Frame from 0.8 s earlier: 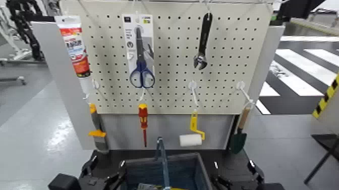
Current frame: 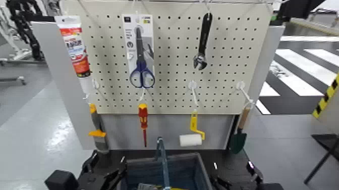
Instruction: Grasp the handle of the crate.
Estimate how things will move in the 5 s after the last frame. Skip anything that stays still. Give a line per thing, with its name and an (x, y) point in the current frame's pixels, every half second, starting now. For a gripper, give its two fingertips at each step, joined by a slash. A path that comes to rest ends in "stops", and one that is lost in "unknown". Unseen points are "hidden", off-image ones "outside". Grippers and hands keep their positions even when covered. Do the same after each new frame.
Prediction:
blue-gray crate with handle: (165, 174) (165, 174) (165, 174) (165, 174) (165, 174) (165, 174) (165, 174) (165, 174) (166, 173) (169, 173) (174, 174)
left gripper: (96, 152)/(124, 158) (105, 153)/(129, 156) (114, 154)/(134, 154) (126, 160)/(140, 154) (145, 152)/(146, 161) (154, 147)/(154, 162) (160, 145)/(159, 164) (165, 148)/(163, 165) (171, 156)/(168, 163) (175, 159)/(172, 164) (179, 162)/(176, 167)

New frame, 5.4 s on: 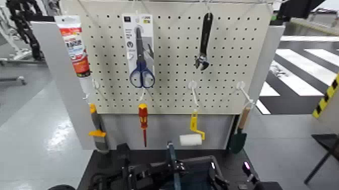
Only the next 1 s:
left gripper: (184, 166)/(181, 171) (189, 170)/(186, 175) (190, 170)/(186, 175)

